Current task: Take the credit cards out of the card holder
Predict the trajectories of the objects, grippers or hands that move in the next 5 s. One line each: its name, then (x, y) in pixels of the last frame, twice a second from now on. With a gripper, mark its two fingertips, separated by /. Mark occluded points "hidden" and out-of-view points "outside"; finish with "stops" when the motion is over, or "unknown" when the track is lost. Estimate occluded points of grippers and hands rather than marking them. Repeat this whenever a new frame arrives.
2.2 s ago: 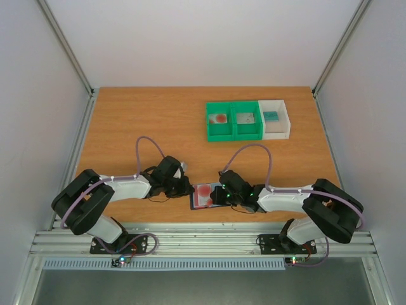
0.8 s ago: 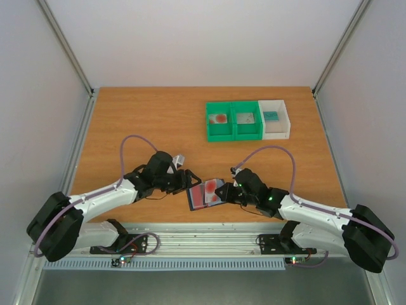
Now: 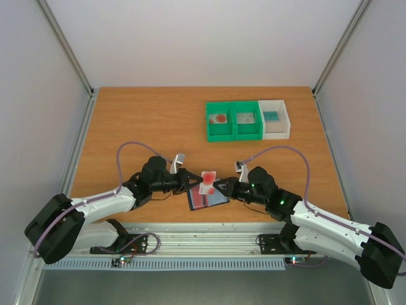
white card with red circles: (207, 182) (210, 186) (211, 192) (209, 200) (209, 203) (208, 206) (210, 197) (215, 172) (219, 140) (218, 121) (218, 118)
robot's left gripper: (203, 181)/(203, 181) (206, 181)/(206, 181) (207, 186)/(207, 186) (207, 195)/(207, 195) (208, 198)/(208, 198) (206, 199)/(206, 199) (193, 185)/(203, 191) (176, 180)/(194, 186) (170, 186)/(190, 190) (170, 188)/(190, 191) (170, 189)/(189, 193)
robot's right gripper: (213, 184)/(213, 184) (216, 186)/(219, 184) (223, 189)/(229, 182) (218, 198)/(223, 189) (216, 200)/(220, 191) (218, 199)/(218, 199) (217, 194)/(217, 194) (221, 167)/(221, 167) (225, 133)/(225, 133) (220, 112)/(220, 112) (216, 115)/(216, 115)

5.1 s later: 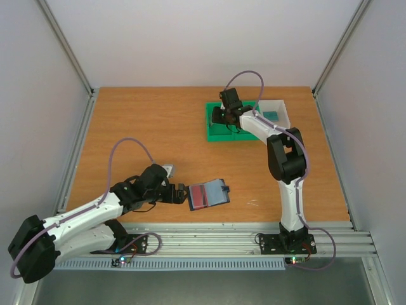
robot's left gripper: (170, 190)/(190, 193) (171, 191)/(190, 193) (173, 194)/(191, 195) (179, 198)/(193, 197) (182, 194)/(191, 193) (187, 193)/(196, 190) (188, 194)/(197, 192) stops
robot's right gripper: (216, 114)/(216, 114) (218, 112)/(219, 112) (217, 113)/(223, 111) (220, 117)/(229, 116) (220, 146)/(225, 145) (211, 178)/(215, 176) (211, 192)/(215, 190) (206, 198)/(211, 196) (206, 196)/(210, 194) (203, 198)/(205, 197) (203, 197)/(203, 197)

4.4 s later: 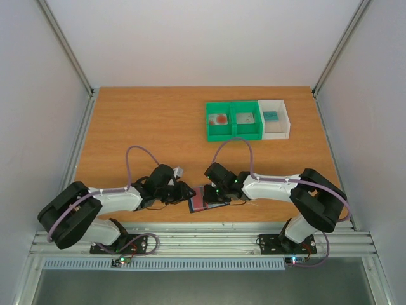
white card with red circles: (198, 198) (197, 197) (196, 195) (196, 195) (196, 195) (197, 194) (199, 193) (203, 193) (207, 193) (209, 193) (211, 193)
robot's left gripper: (191, 196)/(196, 194) (192, 193)/(193, 193) (190, 192)/(196, 190) (190, 193)/(197, 191) (190, 193)/(198, 190) (194, 193)/(198, 192) (195, 194)/(198, 192) (201, 193)/(204, 192) (208, 192)/(212, 190) (208, 192)/(214, 190) (213, 188)/(219, 186)
robot's right gripper: (203, 198)/(205, 197) (203, 198)/(204, 197) (202, 197)/(202, 197) (202, 197)/(202, 197) (202, 196)/(202, 196) (202, 196)/(202, 196) (204, 196)/(207, 195) (210, 195)/(212, 194) (222, 190)/(225, 188) stops

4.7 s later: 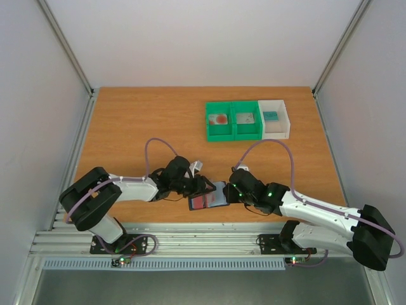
white card with red circles: (211, 193) (212, 194) (213, 194) (213, 194) (213, 194) (213, 194) (213, 194) (209, 193) (204, 193) (202, 198) (206, 212)
robot's left gripper: (210, 191)/(216, 189) (211, 186)/(217, 184) (203, 189)/(208, 187) (203, 191)/(208, 189) (205, 191)/(209, 189) (207, 190)/(209, 190) (209, 189)/(209, 189) (206, 189)/(206, 189) (199, 188)/(199, 188) (199, 193)/(199, 193) (203, 205)/(203, 205)
robot's right gripper: (223, 190)/(228, 188) (220, 192)/(224, 190) (216, 191)/(219, 190) (218, 193)/(219, 192) (219, 194)/(220, 194) (219, 194)/(220, 194) (219, 194)/(220, 194) (219, 194)/(220, 194) (221, 193)/(223, 192) (216, 194)/(220, 188) (213, 197)/(216, 188)

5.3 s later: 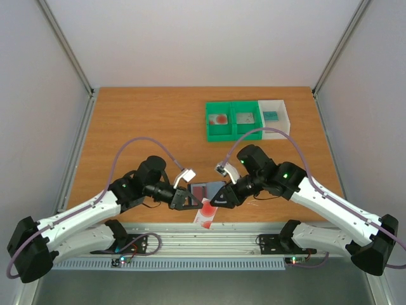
white card with red circles: (206, 213) (206, 214) (208, 201) (214, 177) (218, 147) (220, 125) (218, 119) stops
robot's left gripper: (203, 207)/(203, 207) (203, 207)/(203, 207) (193, 189)/(203, 197) (176, 180)/(195, 187) (170, 186)/(191, 191) (172, 187)/(192, 191) (174, 187)/(193, 190) stops
robot's right gripper: (212, 205)/(214, 197) (213, 207)/(213, 206) (214, 202)/(214, 202) (218, 171)/(218, 171) (223, 144)/(223, 144) (223, 118)/(223, 118) (218, 111)/(218, 111) (217, 111)/(217, 111) (214, 111)/(214, 111) (214, 114)/(216, 113) (214, 113)/(219, 112)

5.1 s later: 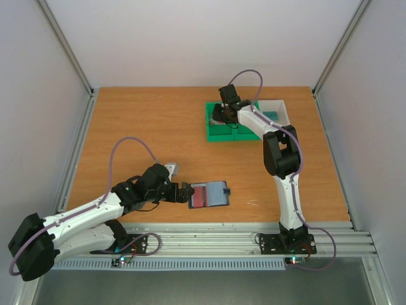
robot's left gripper: (175, 189)/(194, 192) (174, 189)/(194, 192) (178, 191)/(193, 192) (186, 194)/(196, 193) (187, 195)/(195, 195) (189, 198)/(194, 198) (191, 197)/(195, 196) stops
robot's right gripper: (215, 114)/(220, 113) (218, 113)/(226, 112) (224, 129)/(232, 128) (224, 173)/(230, 171) (217, 194)/(225, 191) (216, 198)/(224, 195) (216, 196)/(218, 195) (216, 194)/(216, 194) (217, 193)/(223, 191) (206, 194)/(209, 192) (205, 195)/(207, 194)

